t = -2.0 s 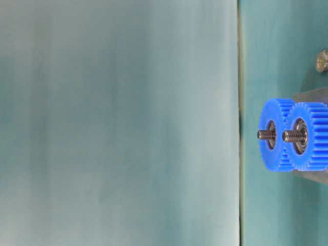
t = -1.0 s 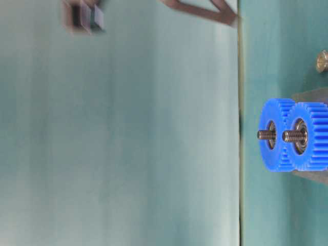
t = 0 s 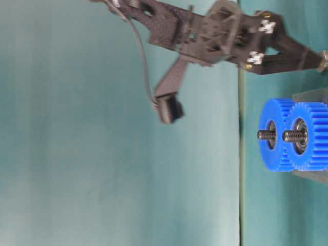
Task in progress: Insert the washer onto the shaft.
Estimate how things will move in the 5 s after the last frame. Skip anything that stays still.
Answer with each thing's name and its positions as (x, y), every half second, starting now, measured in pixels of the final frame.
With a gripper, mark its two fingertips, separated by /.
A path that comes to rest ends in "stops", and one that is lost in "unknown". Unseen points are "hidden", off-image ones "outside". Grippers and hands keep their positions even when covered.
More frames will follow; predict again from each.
metal washer: (323, 61) (323, 61) (323, 61) (323, 61) (321, 54) (254, 93) (246, 123) (251, 132) (261, 133) (267, 134) (271, 134)
robot's right gripper: (319, 68)/(295, 63) outside/(307, 69) outside/(310, 63) outside/(313, 62) (325, 59)/(316, 58) (253, 96)/(247, 94) (248, 136)/(242, 133) (254, 140)/(248, 137) (261, 140)/(255, 137) (261, 141)/(255, 138) (256, 151)/(241, 143)

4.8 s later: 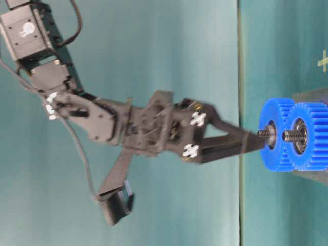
metal washer: hidden hidden hidden hidden hidden hidden hidden (257, 101) (262, 120) (272, 134) (283, 136)
robot's right gripper: (264, 146)/(248, 139) (221, 128)/(210, 123) (256, 49)/(238, 64) outside/(314, 56) outside outside outside (282, 66)/(272, 69) (264, 127)/(255, 126) (282, 133)/(270, 132) (288, 136)/(276, 135)

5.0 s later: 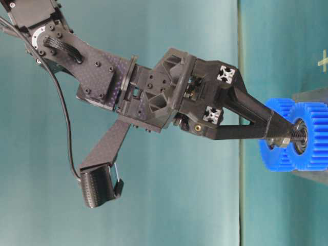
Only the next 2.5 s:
metal washer: (283, 136) (285, 137) (288, 137) (292, 137) (296, 137) (299, 136)
robot's right gripper: (288, 136)/(276, 135) (291, 136)/(279, 135) (286, 141)/(265, 138) (293, 137)/(271, 135) (304, 123)/(284, 124) (286, 103)/(269, 106)

